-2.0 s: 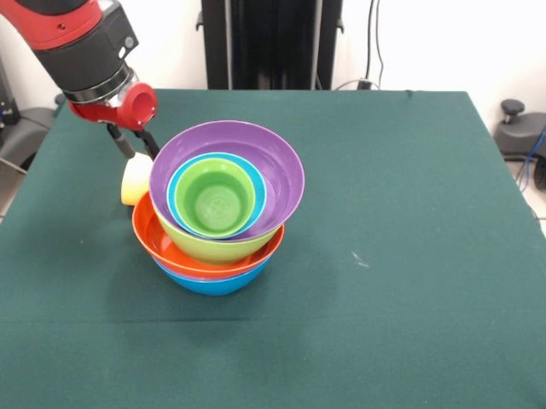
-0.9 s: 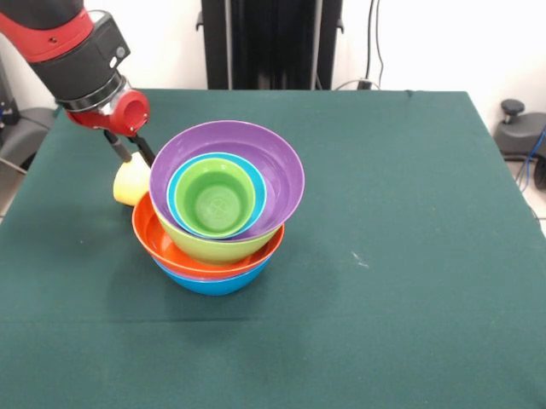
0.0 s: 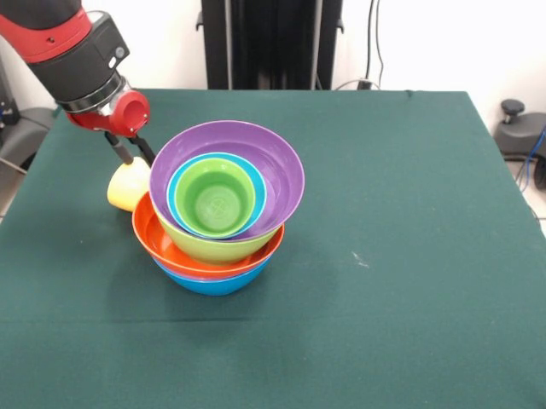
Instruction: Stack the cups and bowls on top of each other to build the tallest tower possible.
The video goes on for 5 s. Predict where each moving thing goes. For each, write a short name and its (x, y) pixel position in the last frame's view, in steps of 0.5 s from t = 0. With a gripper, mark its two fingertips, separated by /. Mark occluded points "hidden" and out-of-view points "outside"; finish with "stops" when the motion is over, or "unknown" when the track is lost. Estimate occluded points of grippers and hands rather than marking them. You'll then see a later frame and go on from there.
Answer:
yellow cup: (135, 184) (134, 185) (133, 185) (133, 185) (133, 185) (133, 185) (133, 185) (133, 186) (124, 189) (117, 189) (93, 165)
gripper: (155, 170)/(135, 165) (154, 170)/(134, 165) (140, 166)/(121, 161) (117, 155)/(98, 150) (117, 154)/(99, 149) (130, 160)/(112, 155) (149, 167)/(131, 163) (158, 172)/(140, 168) (150, 172)/(149, 171) (151, 173)/(151, 173) (136, 160)/(136, 160)

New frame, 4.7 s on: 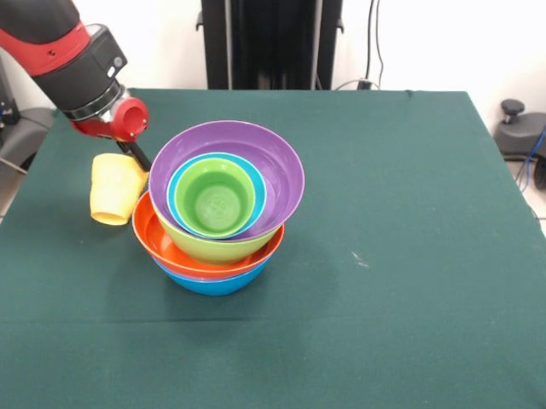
yellow cup: (116, 188) (78, 149) (57, 114) (55, 76) (59, 36) (81, 31) (117, 35) (210, 46) (302, 100) (321, 146) (301, 150)
gripper: (148, 172)/(148, 172) (114, 139)/(114, 139) (83, 97)/(83, 97) (80, 58)/(80, 58) (86, 14)/(86, 14) (87, 1)/(87, 1) (136, 4)/(136, 4) (245, 6)/(245, 6) (344, 51)/(344, 51) (371, 109)/(371, 109) (343, 112)/(343, 112)

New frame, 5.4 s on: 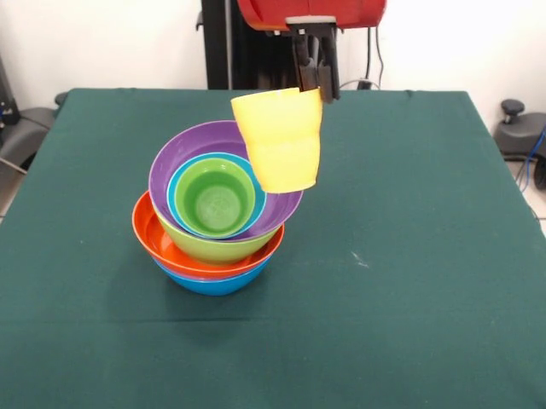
yellow cup: (281, 139) (276, 141) (256, 137) (246, 134) (247, 156) (247, 171) (239, 174) (228, 176) (224, 177) (223, 178) (204, 190)
gripper: (325, 101)/(325, 101) (320, 103)/(320, 103) (302, 98)/(302, 98) (290, 90)/(290, 90) (290, 120)/(290, 120) (289, 140)/(289, 140) (280, 143)/(280, 143) (268, 145)/(268, 145) (267, 145)/(267, 145) (265, 146)/(265, 146) (250, 158)/(250, 158)

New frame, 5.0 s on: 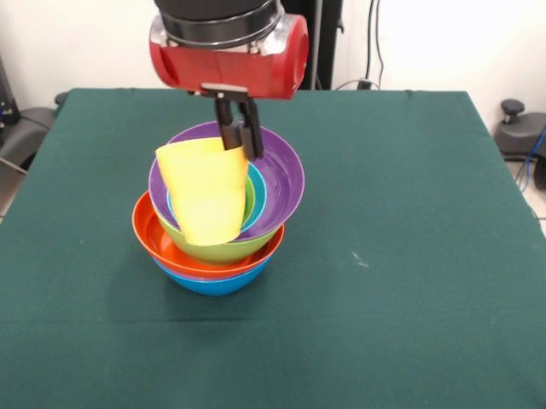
yellow cup: (204, 190) (191, 196) (186, 182) (177, 167) (173, 157) (177, 156) (185, 160) (211, 166) (229, 164) (232, 160) (230, 157)
lime green cup: (215, 198) (215, 198) (214, 198) (214, 198) (214, 198) (214, 198) (214, 198) (217, 196) (229, 187) (229, 183) (226, 181)
gripper: (253, 155)/(253, 155) (235, 169)/(235, 169) (229, 158)/(229, 158) (221, 138)/(221, 138) (217, 125)/(217, 125) (222, 124)/(222, 124) (227, 129)/(227, 129) (248, 140)/(248, 140) (268, 138)/(268, 138) (276, 138)/(276, 138) (275, 139)/(275, 139)

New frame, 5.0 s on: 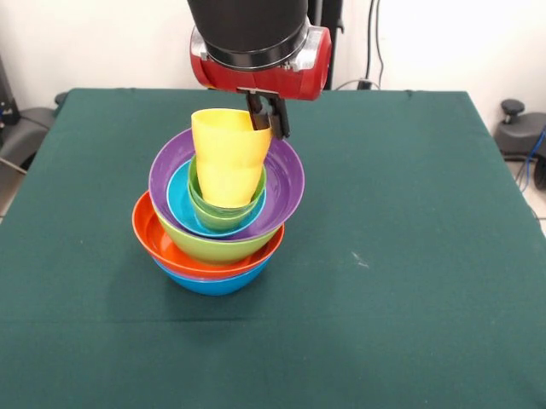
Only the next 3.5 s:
yellow cup: (230, 157) (233, 153) (242, 149) (245, 147) (240, 153) (227, 170) stops
lime green cup: (226, 181) (229, 176) (240, 167) (242, 165) (237, 170) (226, 182) stops
green cup: (224, 195) (226, 193) (234, 189) (238, 187) (234, 190) (225, 196) stops
gripper: (275, 139)/(275, 139) (275, 138)/(275, 138) (287, 140)/(287, 140) (289, 139)/(289, 139) (282, 140)/(282, 140) (297, 150)/(258, 143) (294, 148)/(253, 140) (288, 123)/(245, 115)

